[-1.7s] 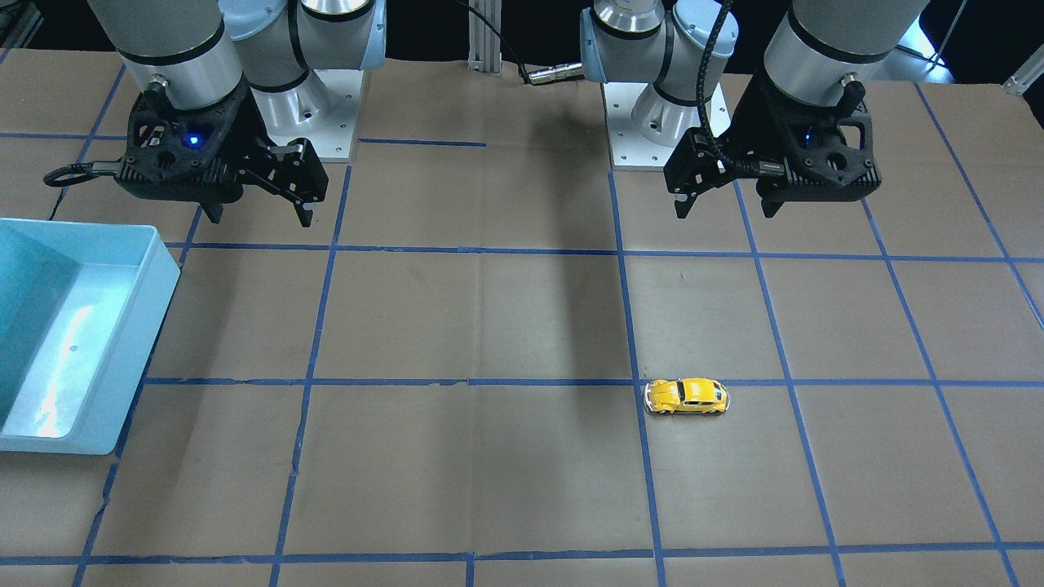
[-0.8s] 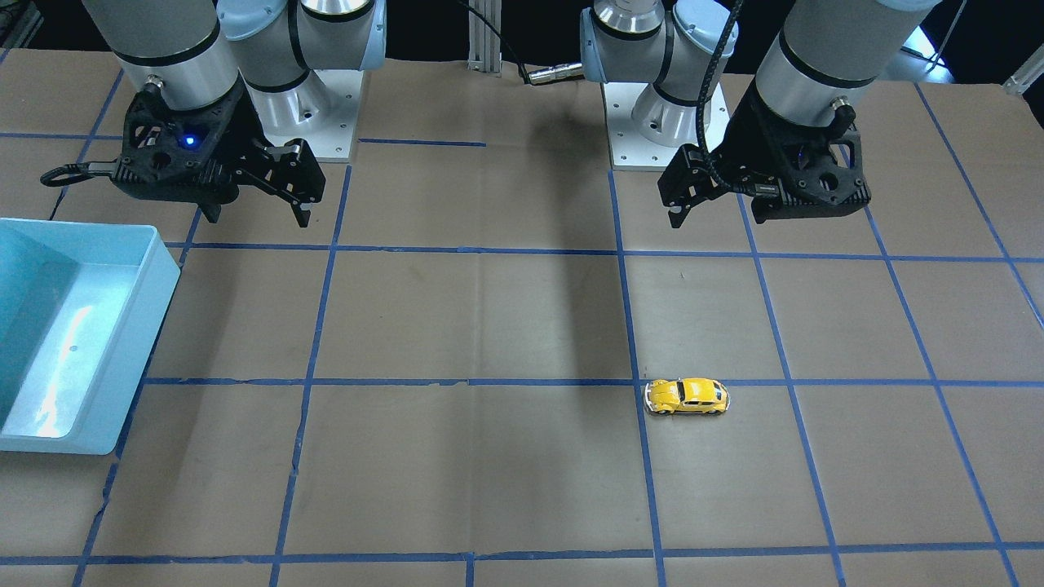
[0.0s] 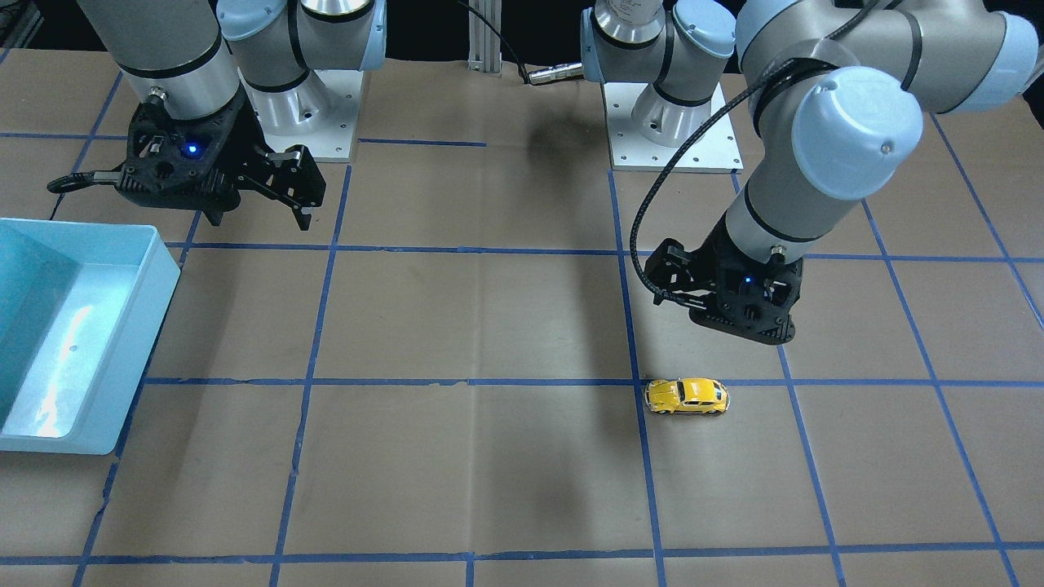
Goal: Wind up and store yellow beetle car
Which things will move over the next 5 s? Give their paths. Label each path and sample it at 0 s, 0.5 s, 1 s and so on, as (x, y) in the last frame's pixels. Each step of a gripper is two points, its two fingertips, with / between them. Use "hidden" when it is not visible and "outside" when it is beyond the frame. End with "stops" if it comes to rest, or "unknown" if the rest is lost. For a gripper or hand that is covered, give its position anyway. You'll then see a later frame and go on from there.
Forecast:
robot's left gripper: (732, 317)/(661, 298) (710, 376)/(654, 336) (707, 395)/(668, 344) (697, 403)/(682, 348) (706, 404)/(698, 349) (706, 413)/(698, 362) (700, 415)/(690, 365) (697, 414)/(688, 369) (696, 412)/(690, 386) stops

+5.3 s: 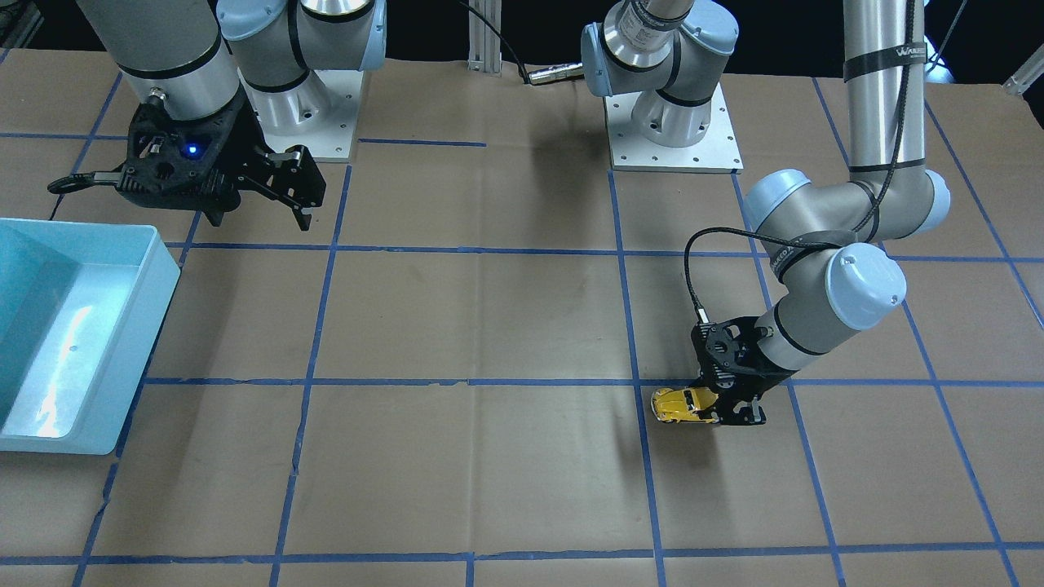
yellow beetle toy car: (692, 406) (693, 406) (694, 406) (699, 406) (708, 405) (717, 405) (725, 404) (732, 404) (739, 403) (747, 402) (755, 399)
robot's left gripper: (701, 415)/(693, 390) (704, 415)/(695, 390) (705, 414)/(697, 389) (720, 413)/(710, 388) (726, 412)/(716, 387) (733, 412)/(723, 387) (736, 413)/(726, 388) (740, 413)/(730, 389) (749, 413)/(739, 388) (759, 411)/(749, 386) (767, 407)/(757, 383)

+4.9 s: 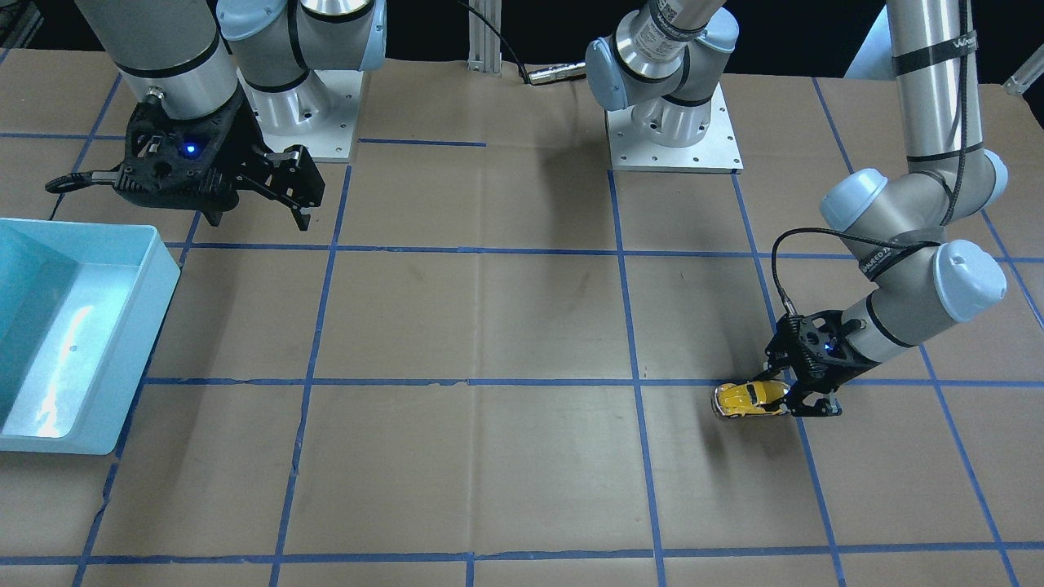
yellow beetle toy car: (754, 400) (759, 398) (765, 397) (767, 396) (771, 395) (778, 393) (784, 391) (789, 388) (791, 387) stops
robot's left gripper: (766, 407)/(756, 383) (777, 405)/(767, 380) (779, 404)/(770, 380) (781, 404)/(771, 380) (784, 404)/(774, 380) (791, 402)/(781, 377) (799, 398)/(788, 374) (801, 397)/(790, 373) (805, 395)/(794, 371) stops

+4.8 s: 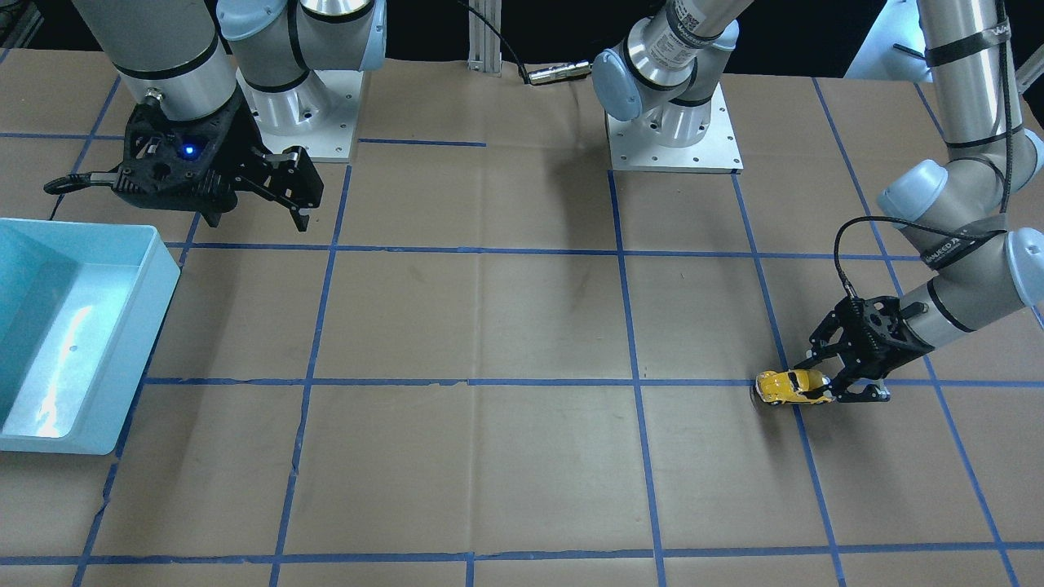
yellow beetle toy car: (794, 386) (802, 385) (809, 383) (817, 380) (825, 377) (831, 374) (836, 371) (841, 368) stops
robot's left gripper: (807, 395)/(797, 372) (813, 394)/(803, 370) (822, 392)/(811, 368) (829, 390)/(817, 366) (837, 386)/(825, 363) (844, 382)/(832, 359) (847, 379)/(835, 357) (855, 375)/(842, 353) (860, 372)/(848, 350) (867, 369)/(855, 347) (870, 368)/(857, 346)

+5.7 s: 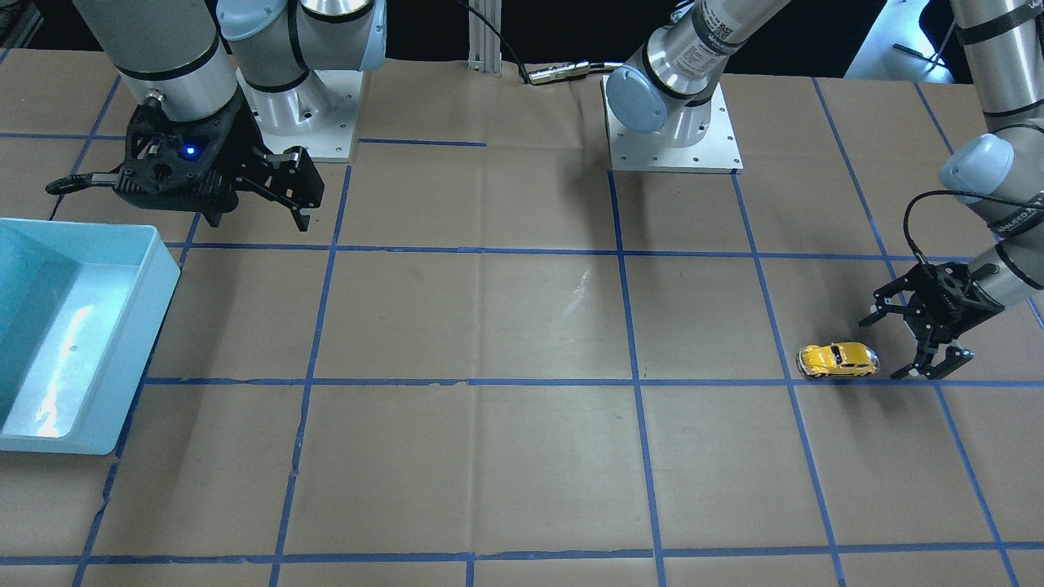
yellow beetle toy car: (838, 360) (782, 363) (726, 365) (660, 367) (590, 370) (519, 373) (505, 374) (495, 375) (484, 377) stops
robot's left gripper: (888, 376)/(860, 330) (895, 378)/(864, 330) (897, 378)/(866, 330) (897, 378)/(866, 330) (898, 378)/(867, 330) (898, 378)/(867, 330) (904, 381)/(870, 332) (873, 371)/(835, 317) (812, 347)/(764, 294) (802, 317)/(742, 272) (817, 267)/(744, 236)
robot's right gripper: (302, 225)/(222, 220) (302, 225)/(222, 220) (302, 225)/(222, 220) (302, 225)/(222, 220) (302, 225)/(222, 220) (302, 225)/(222, 220) (302, 225)/(221, 220) (303, 226)/(222, 222) (363, 236)/(282, 249) (447, 246)/(381, 277) (478, 277)/(436, 326)

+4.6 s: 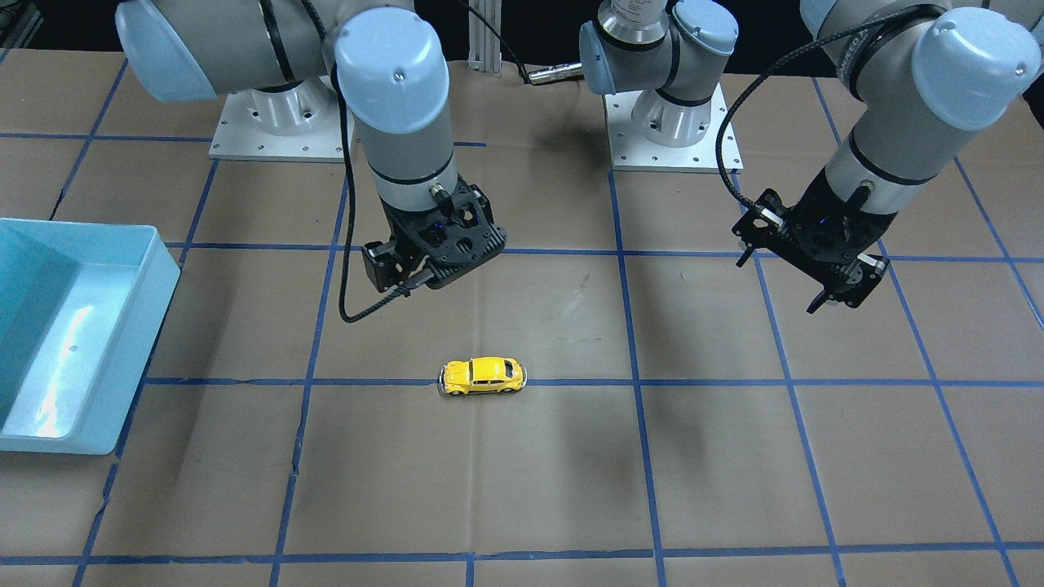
yellow beetle toy car: (483, 377) (483, 377) (483, 377) (483, 377) (483, 376) (483, 374) (432, 364) (357, 355) (225, 350) (94, 344) (24, 341)
robot's left gripper: (806, 308)/(742, 266) (818, 251)/(744, 225) (798, 214)/(723, 207) (761, 193)/(687, 190) (745, 190)/(673, 187) (748, 190)/(676, 187) stops
robot's right gripper: (464, 253)/(403, 287) (477, 285)/(442, 337) (468, 320)/(465, 378) (465, 344)/(473, 396) (472, 351)/(480, 395) (478, 358)/(483, 385) (446, 342)/(448, 371) (299, 337)/(284, 369) (112, 328)/(75, 354) (51, 331)/(10, 346) (53, 323)/(16, 328)

